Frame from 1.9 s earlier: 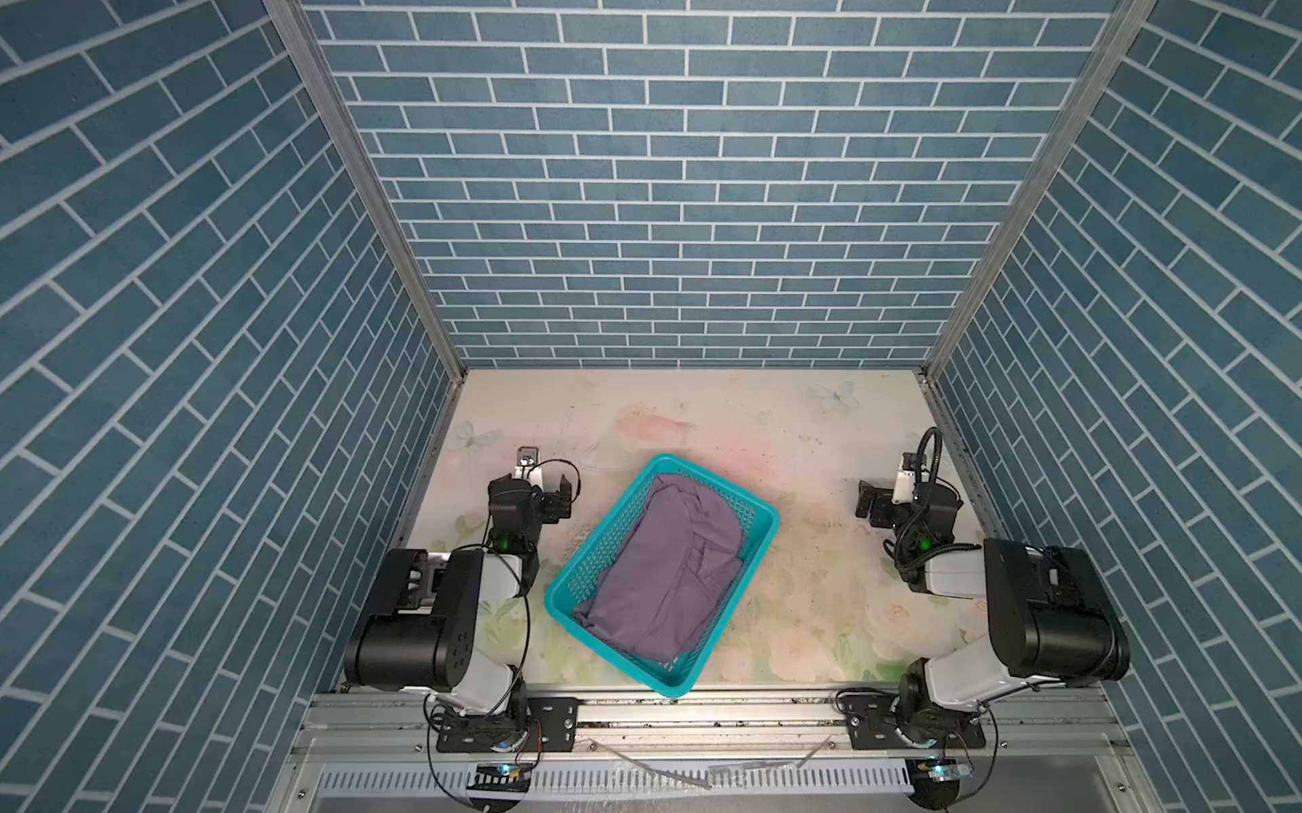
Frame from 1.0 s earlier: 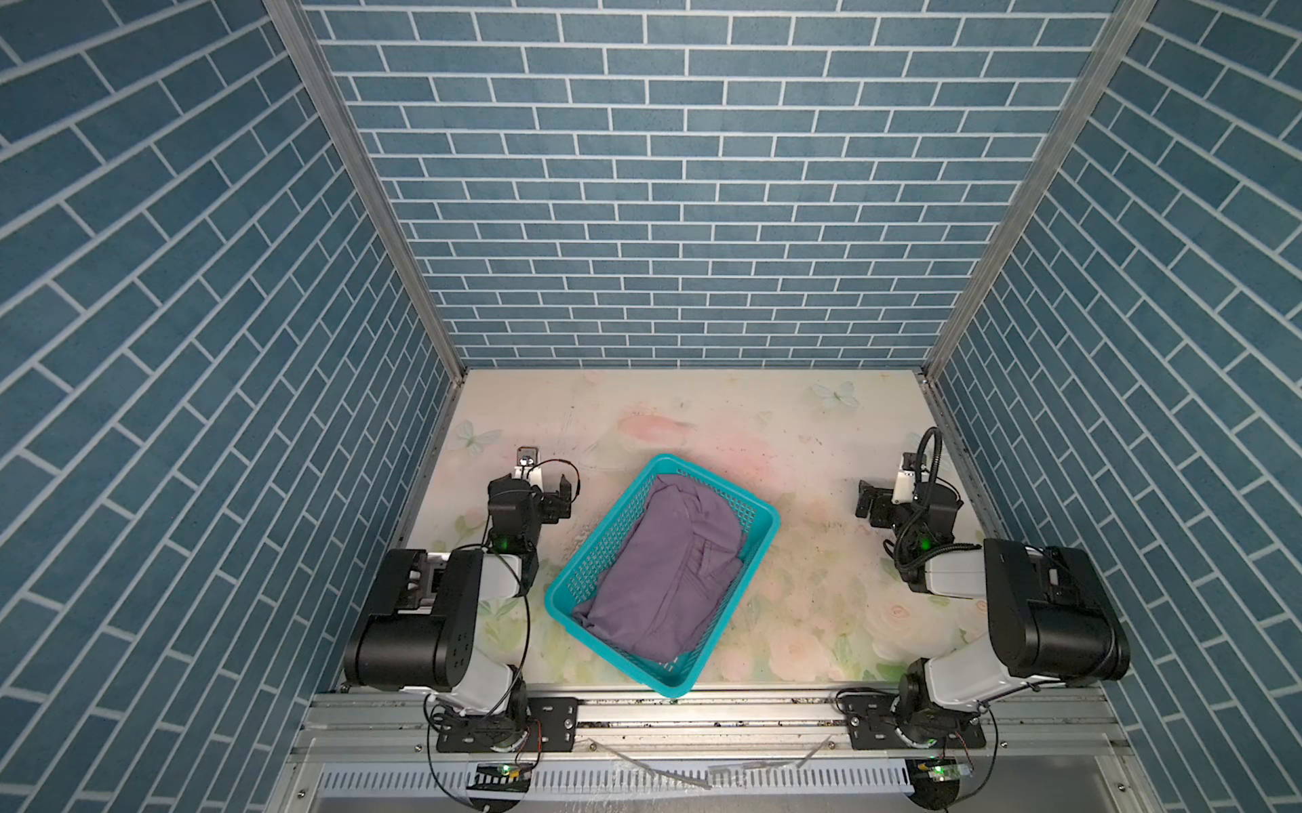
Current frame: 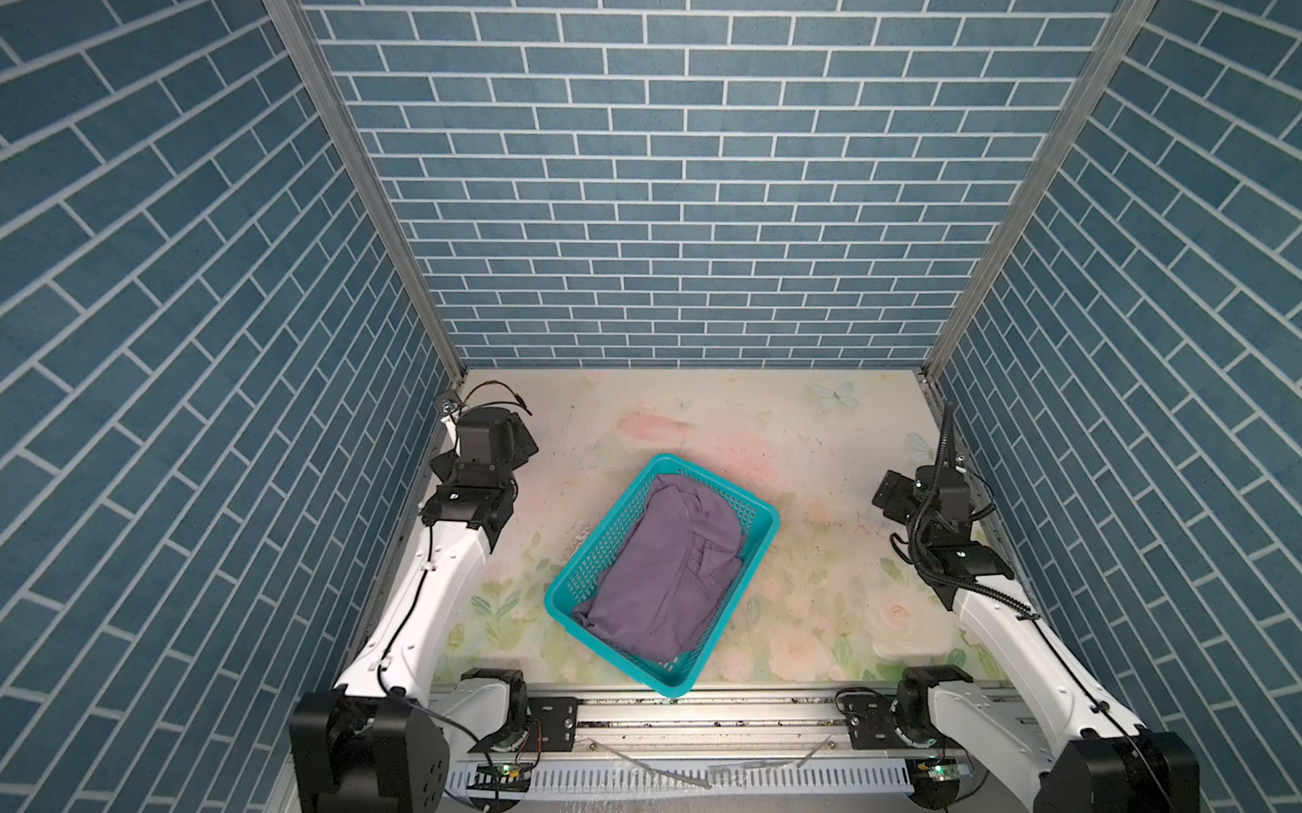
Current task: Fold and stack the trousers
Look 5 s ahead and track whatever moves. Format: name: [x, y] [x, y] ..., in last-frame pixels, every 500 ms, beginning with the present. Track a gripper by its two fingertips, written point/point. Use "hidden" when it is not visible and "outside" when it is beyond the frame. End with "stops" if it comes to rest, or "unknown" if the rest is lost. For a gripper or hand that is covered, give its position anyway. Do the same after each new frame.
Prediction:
teal plastic basket: [663, 573] [663, 573] [671, 576] [713, 584] [760, 566] [779, 559] [806, 558] [824, 557] [819, 537] [826, 501] [832, 486]
purple trousers: [667, 571] [667, 571] [675, 574] [712, 583] [751, 569] [767, 563] [800, 557] [822, 553] [816, 538] [820, 510] [825, 500]
robot's left gripper: [458, 454]/[510, 426] [502, 497]/[538, 481] [570, 536]/[595, 529] [623, 522]/[645, 517] [663, 493]/[687, 488] [644, 531]/[672, 526] [713, 500]/[737, 498] [753, 416]/[780, 419] [605, 502]/[643, 499] [621, 510]/[660, 506] [665, 501]/[704, 500]
robot's right gripper: [889, 477]/[939, 498] [841, 526]/[870, 535] [808, 551]/[825, 559] [790, 509]/[805, 516] [813, 454]/[829, 461] [816, 501]/[849, 504] [843, 511]/[881, 519] [848, 529]/[873, 539] [774, 513]/[795, 520] [815, 433]/[838, 447] [779, 469]/[823, 477]

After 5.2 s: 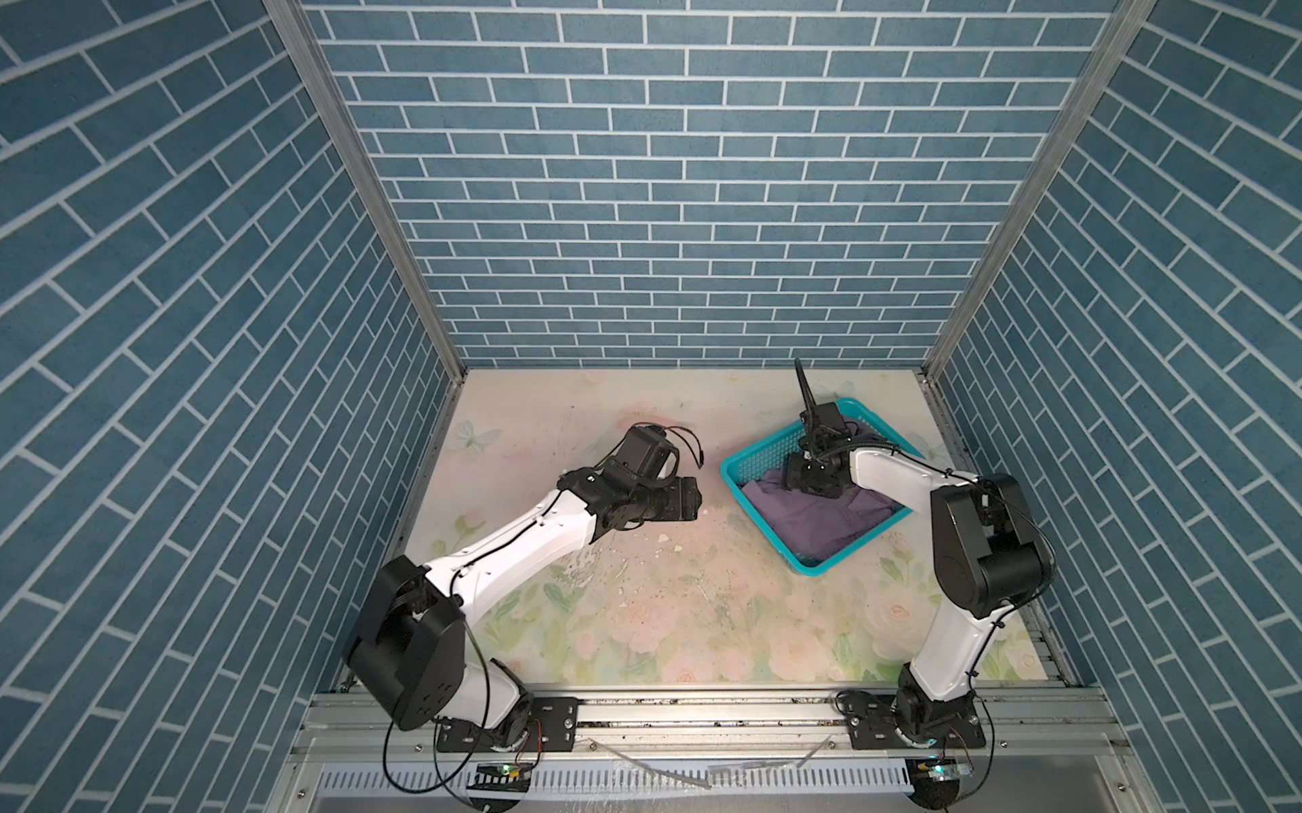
teal plastic basket: [832, 486] [834, 472] [838, 470] [838, 470] [838, 470] [860, 449] [877, 410] [865, 390] stops
purple trousers: [824, 502] [814, 447] [659, 480] [673, 512] [677, 510] [677, 510] [677, 510] [677, 510] [677, 507] [677, 487] [653, 503]
robot's left gripper: [661, 502]/[701, 501] [626, 497]/[669, 495] [544, 483]/[597, 470] [549, 504]/[604, 490] [603, 502]/[649, 492] [607, 502]/[651, 492] [607, 502]/[651, 492] [602, 512]/[650, 502] [637, 503]/[683, 502] [710, 401]/[713, 402] [574, 441]/[576, 440]
robot's right gripper: [784, 481]/[812, 486] [817, 401]/[821, 402] [673, 415]/[677, 412] [668, 462]/[698, 445] [758, 498]/[788, 486] [774, 474]/[786, 470] [780, 413]/[787, 411] [769, 400]/[789, 394] [778, 386]/[814, 380] [801, 441]/[817, 439] [777, 451]/[795, 450]

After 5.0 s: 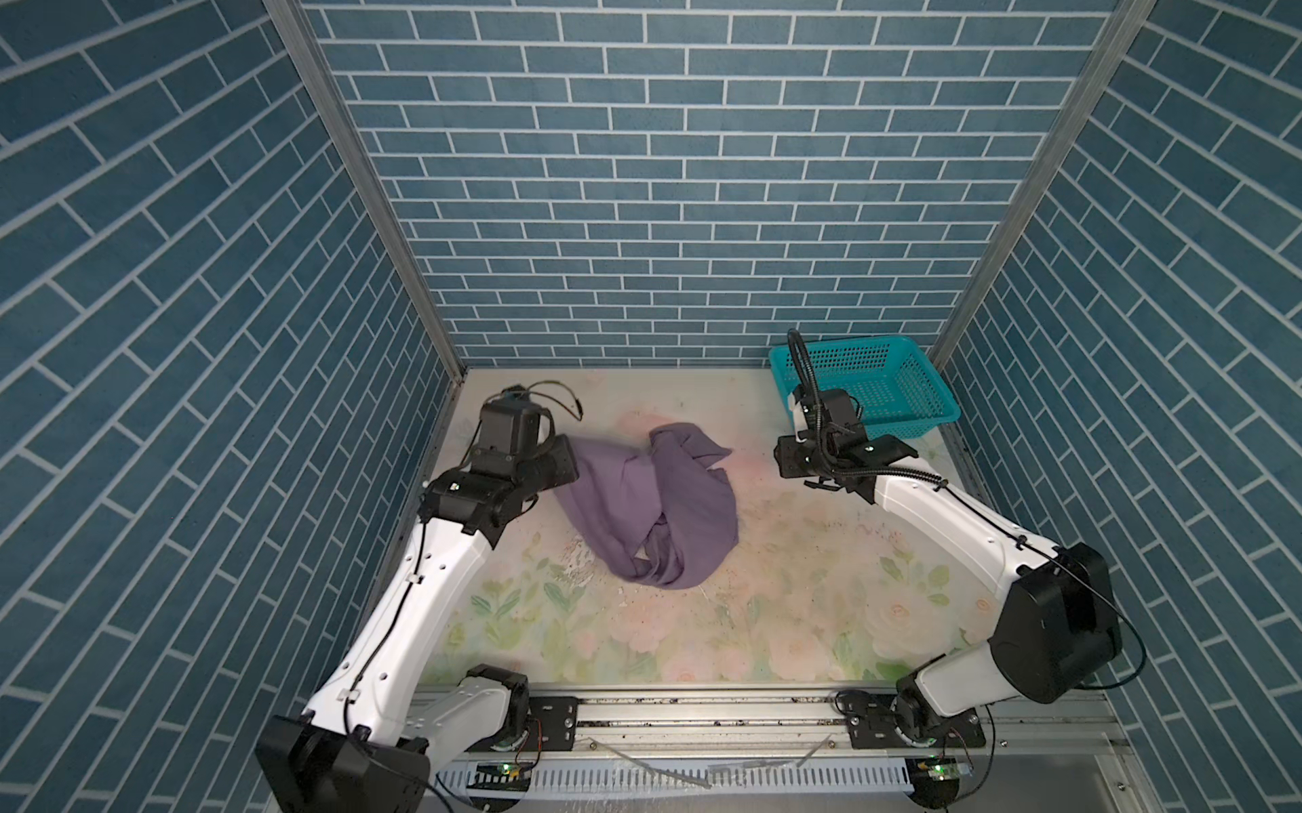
robot's left gripper: [564, 456]/[567, 455] [545, 517]/[583, 498] [546, 484]/[587, 464] [539, 468]/[584, 447] [544, 456]/[590, 435] [637, 457]/[686, 459] [713, 502]/[752, 523] [729, 526]/[749, 536] [747, 451]/[749, 452] [618, 351]/[620, 352] [570, 348]/[573, 349]
robot's right gripper: [774, 454]/[793, 452] [722, 496]/[747, 496] [720, 411]/[721, 411] [715, 323]/[715, 323] [648, 420]/[663, 413] [768, 472]/[793, 480] [817, 487]/[842, 501] [825, 490]/[848, 506] [826, 486]/[848, 500] [760, 478]/[786, 480] [644, 480]/[668, 469]

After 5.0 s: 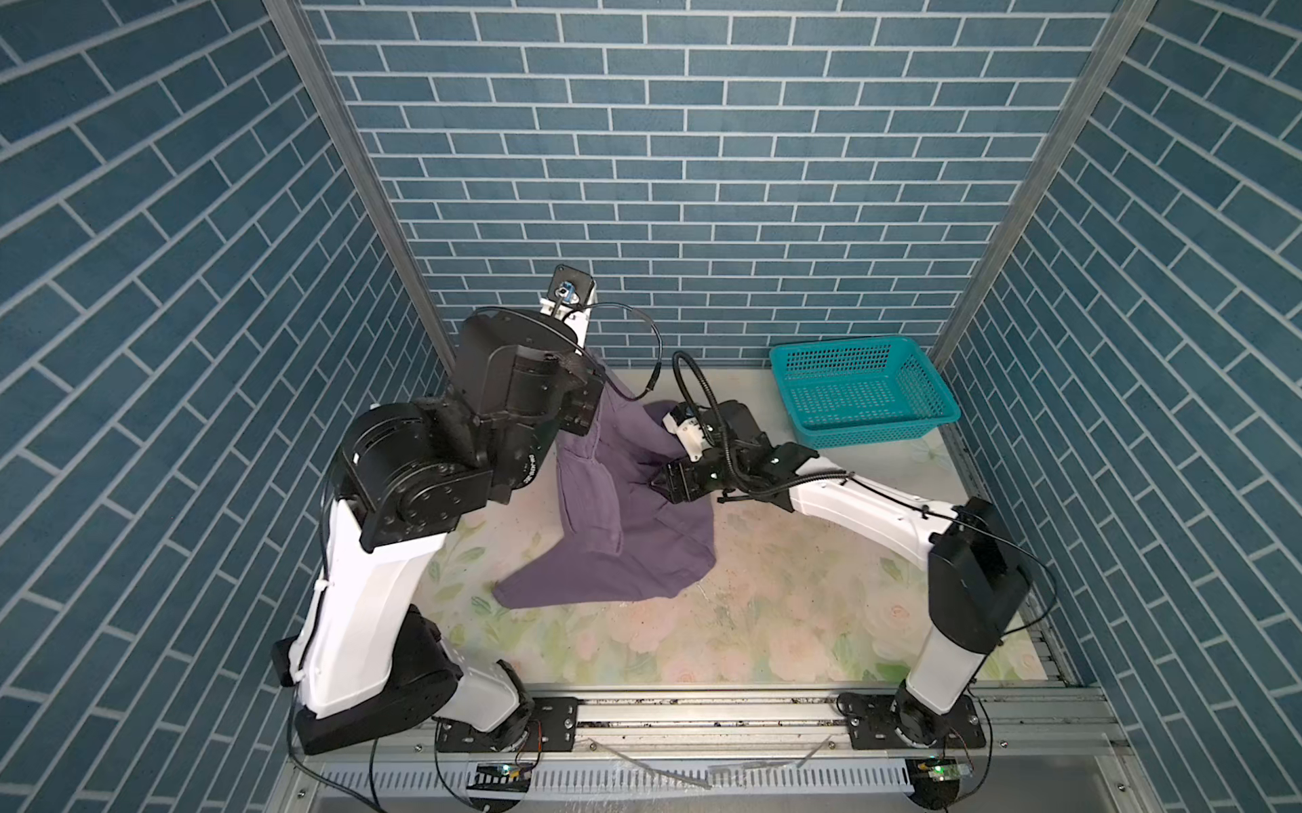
purple trousers: [627, 510] [625, 494] [622, 500] [622, 498] [677, 461] [708, 450] [682, 481] [656, 512] [650, 520] stops
robot's left gripper: [571, 349]/[574, 350] [534, 343]/[537, 344] [533, 348]/[537, 350] [539, 353]/[543, 355] [569, 346]/[571, 347] [624, 332]/[627, 333] [536, 378]/[539, 378] [525, 394]/[527, 394] [525, 400]/[528, 400] [509, 412]/[512, 412] [506, 418]/[509, 418]
robot's right gripper: [649, 482]/[673, 471] [653, 456]/[681, 446] [646, 450]/[667, 441] [633, 424]/[634, 423] [776, 321]/[777, 321] [889, 242]/[889, 242] [692, 408]/[696, 406] [724, 506]/[747, 497] [727, 559]/[748, 551] [771, 507]/[771, 507] [743, 546]/[767, 536]

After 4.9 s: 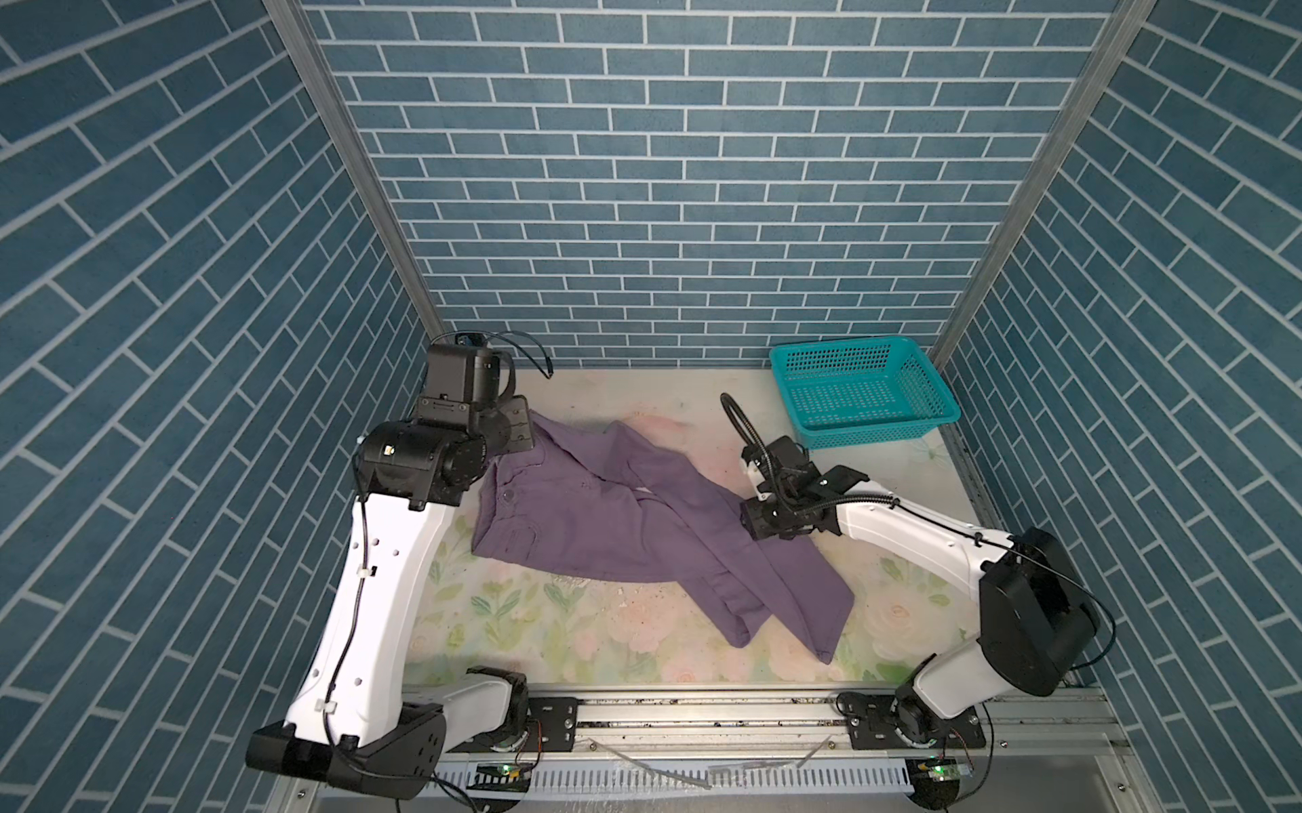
robot's left gripper: [506, 418]/[508, 417] [507, 421]/[510, 420] [501, 429]/[503, 429] [497, 429]/[499, 429] [503, 434]/[505, 433] [503, 434]/[505, 433] [501, 434]/[504, 433] [490, 434]/[492, 434] [459, 447]/[462, 446] [489, 441]/[491, 440] [514, 432]/[516, 431]
robot's right gripper: [744, 522]/[766, 514] [753, 571]/[758, 570] [808, 448]/[808, 448] [794, 461]/[815, 460] [808, 518]/[838, 520] [819, 524]/[863, 537] [811, 530]/[826, 536] [852, 496]/[852, 496] [941, 493]/[941, 494] [928, 504]/[929, 505] [915, 493]/[937, 514]

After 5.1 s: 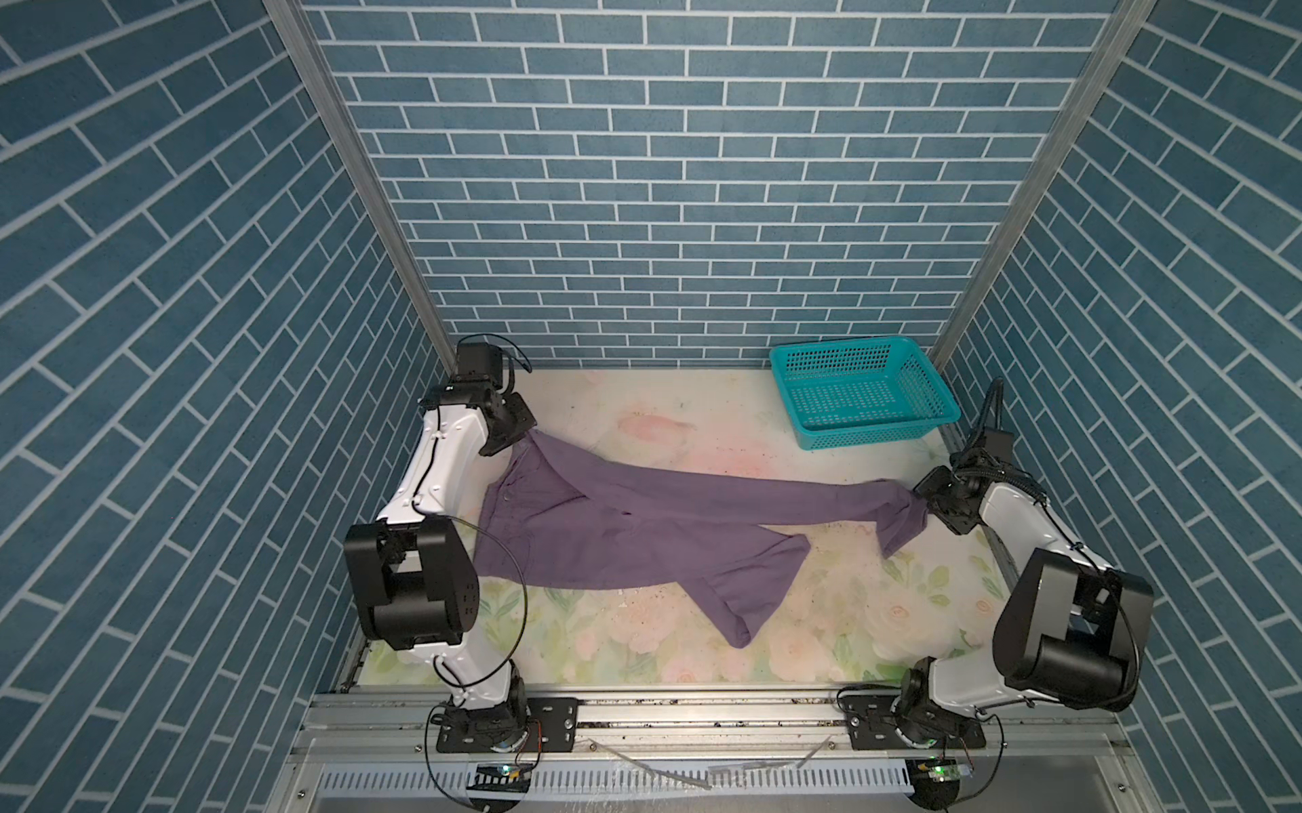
purple trousers: [667, 530] [667, 530] [667, 530] [688, 527] [711, 530] [693, 534] [694, 535] [692, 534] [692, 533] [685, 530] [677, 526]
robot's left gripper: [515, 432]/[517, 431] [518, 431]/[520, 430] [519, 434]/[520, 433] [507, 440]/[509, 439] [457, 467]/[458, 466] [459, 452]/[461, 451] [500, 429]/[501, 428] [500, 430]/[501, 429] [501, 435]/[502, 434] [487, 432]/[489, 430] [482, 407]/[484, 406]
robot's right gripper: [920, 491]/[943, 513] [912, 520]/[943, 543] [872, 538]/[887, 550] [950, 476]/[950, 476] [1048, 483]/[1049, 483] [970, 530]/[970, 530] [940, 492]/[960, 512] [922, 558]/[946, 583] [930, 558]/[935, 564] [983, 518]/[984, 518] [1010, 494]/[1010, 494]

